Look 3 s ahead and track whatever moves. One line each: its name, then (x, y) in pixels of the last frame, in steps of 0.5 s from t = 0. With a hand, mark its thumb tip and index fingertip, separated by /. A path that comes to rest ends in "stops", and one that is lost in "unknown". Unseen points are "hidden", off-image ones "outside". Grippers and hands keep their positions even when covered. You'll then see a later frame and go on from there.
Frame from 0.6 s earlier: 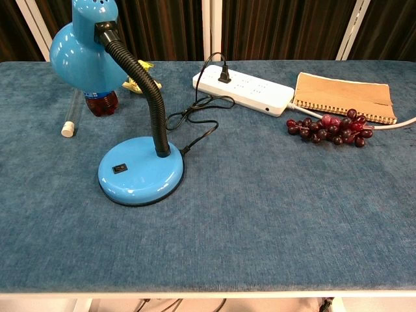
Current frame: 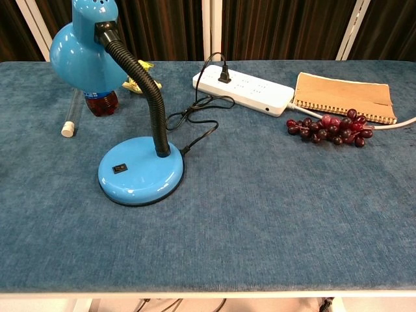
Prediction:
left robot hand: outside (0, 177)/(42, 131) (37, 198)/(80, 153) (63, 211)/(107, 167) (70, 211)/(114, 166) (75, 210)/(120, 166) (72, 209)/(114, 169)

